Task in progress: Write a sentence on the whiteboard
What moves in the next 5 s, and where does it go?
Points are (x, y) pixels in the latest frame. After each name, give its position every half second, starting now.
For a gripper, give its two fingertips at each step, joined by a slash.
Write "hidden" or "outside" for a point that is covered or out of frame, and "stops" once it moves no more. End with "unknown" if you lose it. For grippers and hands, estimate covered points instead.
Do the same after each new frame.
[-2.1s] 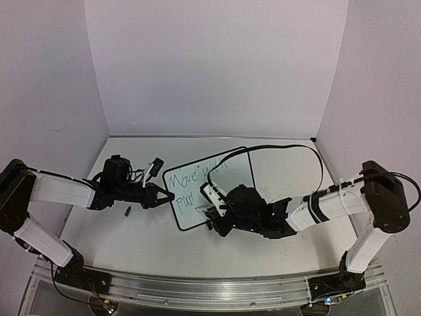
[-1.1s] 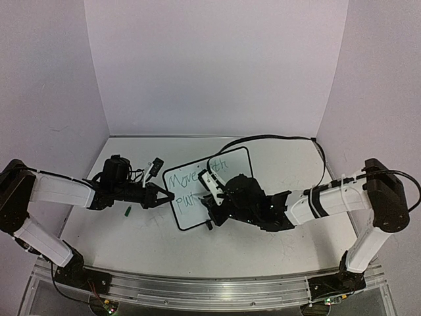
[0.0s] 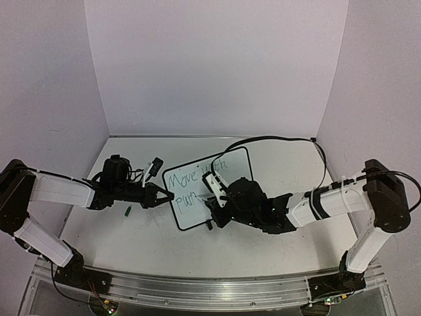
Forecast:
white marker pen: (208, 203) (211, 198) (213, 196) (212, 199) stops

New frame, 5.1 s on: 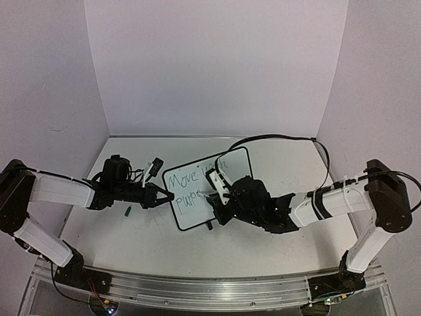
white marker pen: (210, 199) (217, 188) (216, 192) (214, 195) (215, 199) (216, 201) (217, 203) (219, 201) (219, 199) stops
robot's right gripper: (209, 198)/(210, 197) (216, 189)/(217, 188) (215, 193)/(217, 192) (213, 194)/(215, 193) (213, 197)/(215, 195) (216, 200)/(218, 199) (213, 202)/(215, 201) (218, 200)/(220, 199) (217, 198)/(219, 197) (219, 197)/(221, 196) (219, 195)/(221, 194)

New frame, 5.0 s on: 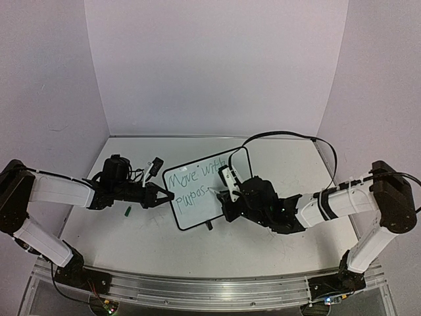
white marker pen: (220, 197) (218, 196) (219, 199) (223, 197) (230, 186) (229, 191) (228, 193) stops
robot's right gripper: (219, 195)/(221, 194) (217, 194)/(219, 193) (218, 199)/(220, 198) (220, 198)/(222, 197) (229, 187)/(231, 185) (228, 191)/(230, 190) (228, 193)/(230, 192) (225, 191)/(227, 190) (225, 192)/(226, 191) (227, 200)/(228, 199) (226, 194)/(227, 193)

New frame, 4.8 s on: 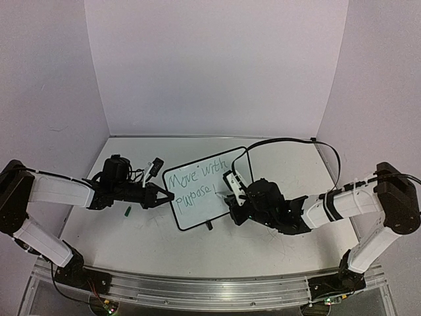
white marker pen: (228, 199) (227, 192) (228, 195) (230, 195) (232, 192) (230, 191) (229, 192) (231, 196) (231, 192) stops
robot's right gripper: (227, 199)/(228, 198) (226, 190)/(228, 189) (227, 194)/(228, 193) (231, 194)/(232, 193) (231, 192)/(232, 191) (228, 190)/(230, 189) (228, 192)/(230, 191) (231, 197)/(232, 196) (231, 192)/(233, 191) stops

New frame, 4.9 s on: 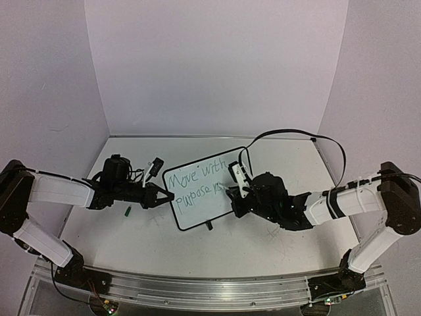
white marker pen: (229, 191) (236, 188) (234, 191) (234, 190) (233, 190) (234, 190) (234, 190) stops
robot's right gripper: (228, 191)/(230, 190) (234, 188)/(236, 187) (233, 190)/(235, 189) (232, 190)/(234, 189) (232, 189)/(233, 188) (235, 198)/(236, 197) (234, 192)/(235, 191) (234, 190)/(235, 189) (236, 194)/(237, 193) (236, 194)/(237, 193) (236, 191)/(238, 190)

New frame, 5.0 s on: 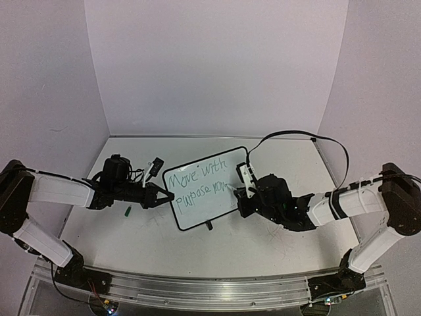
white marker pen: (237, 192) (238, 187) (239, 193) (240, 195) (245, 191) (256, 180) (257, 179) (260, 176) (262, 173) (259, 174) (249, 167)
green marker cap: (128, 211) (128, 211) (128, 211) (128, 211) (128, 211) (128, 211) (128, 211) hidden hidden hidden (130, 148)
robot's left gripper: (172, 197)/(173, 197) (172, 197)/(173, 197) (172, 197)/(173, 197) (172, 197)/(172, 197) (172, 197)/(172, 197) (157, 175)/(165, 179) (118, 197)/(132, 191) (117, 213)/(131, 212) (125, 213)/(131, 213) (125, 212)/(128, 212) (127, 155)/(130, 155)
robot's right gripper: (236, 191)/(238, 191) (237, 187)/(238, 186) (238, 193)/(240, 192) (239, 195)/(241, 194) (241, 192)/(242, 191) (255, 179)/(257, 178) (254, 181)/(256, 180) (261, 174)/(262, 173) (261, 174)/(262, 174) (257, 176)/(259, 175) (249, 168)/(250, 168)

